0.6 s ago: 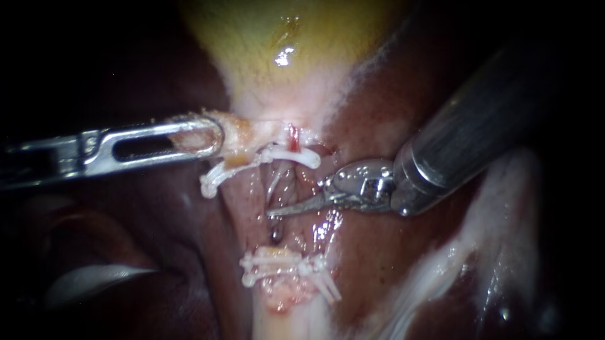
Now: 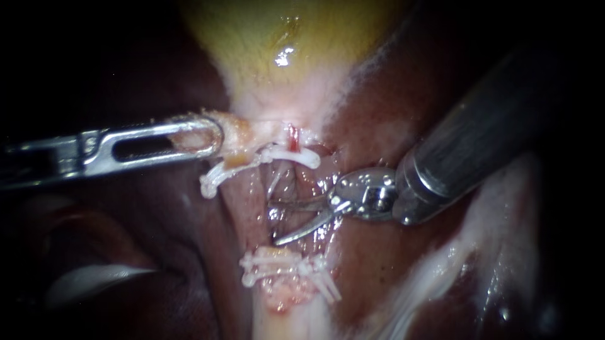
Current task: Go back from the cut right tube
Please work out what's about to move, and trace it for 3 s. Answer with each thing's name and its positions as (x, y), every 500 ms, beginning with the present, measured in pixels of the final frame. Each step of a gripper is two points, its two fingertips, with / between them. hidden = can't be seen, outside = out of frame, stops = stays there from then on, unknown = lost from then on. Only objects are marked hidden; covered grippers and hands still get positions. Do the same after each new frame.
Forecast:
left gripper: (223, 135)/(220, 141) (224, 136)/(221, 141) (226, 135)/(223, 141) (230, 134)/(227, 140) (235, 133)/(232, 139) (251, 136)/(248, 142) (275, 142)/(271, 148)
right gripper: (270, 205)/(275, 243) (289, 198)/(295, 241) (311, 190)/(316, 238) (337, 182)/(342, 232) (362, 174)/(367, 226) (372, 171)/(377, 224) (372, 171)/(377, 224)

